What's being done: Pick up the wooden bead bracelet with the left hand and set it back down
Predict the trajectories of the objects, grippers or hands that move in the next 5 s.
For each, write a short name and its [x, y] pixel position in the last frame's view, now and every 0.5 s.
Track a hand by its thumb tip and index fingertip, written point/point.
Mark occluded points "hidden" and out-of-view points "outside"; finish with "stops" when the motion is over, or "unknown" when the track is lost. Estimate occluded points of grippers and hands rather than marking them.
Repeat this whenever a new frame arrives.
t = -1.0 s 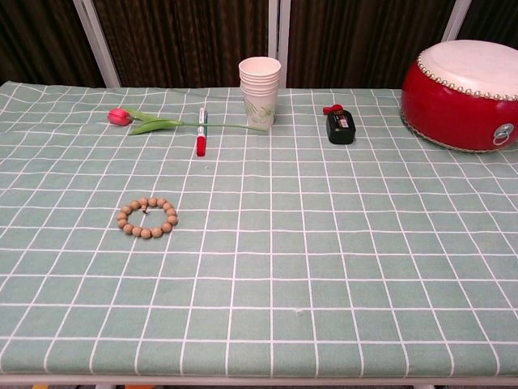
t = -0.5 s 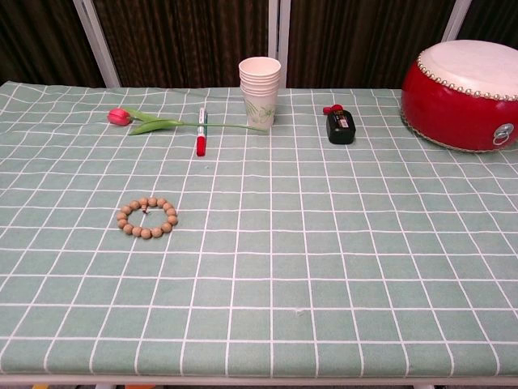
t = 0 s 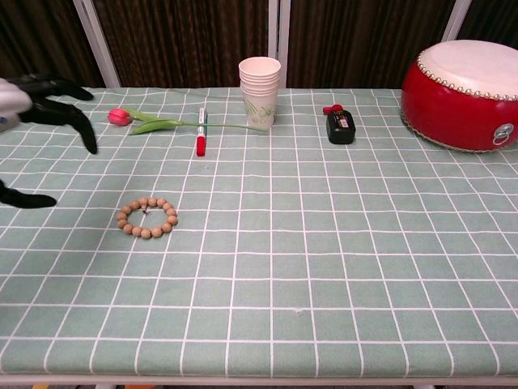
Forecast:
wooden bead bracelet: [147, 218] [147, 218] [147, 218] [144, 217] [150, 191] [144, 144] [142, 137] [129, 161] [121, 169] stops
left robot hand: [55, 202]/[94, 152] [118, 237]/[147, 204] [128, 240]/[147, 217] [132, 236]/[140, 224] [142, 190]/[150, 187] [126, 123]/[140, 130] [108, 87]/[131, 124] [132, 124]/[124, 148] [136, 141]/[110, 159] [114, 116]/[105, 160] [118, 125]/[106, 161]

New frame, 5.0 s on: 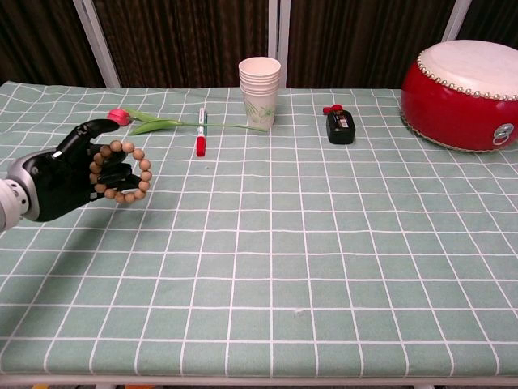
wooden bead bracelet: [121, 172] [122, 173] [129, 170] [141, 166] [143, 168] [144, 166] [144, 168] [143, 168] [154, 163] [159, 157] [165, 167]
left robot hand: [118, 125]/[106, 161] [123, 135]/[108, 161] [127, 135]/[124, 152] [132, 137]/[136, 152] [132, 140]/[141, 154] [124, 142]/[147, 156] [131, 137]/[150, 158] [142, 146]/[151, 159] [142, 149]/[165, 156] [136, 139]/[180, 143] [139, 140]/[169, 147]

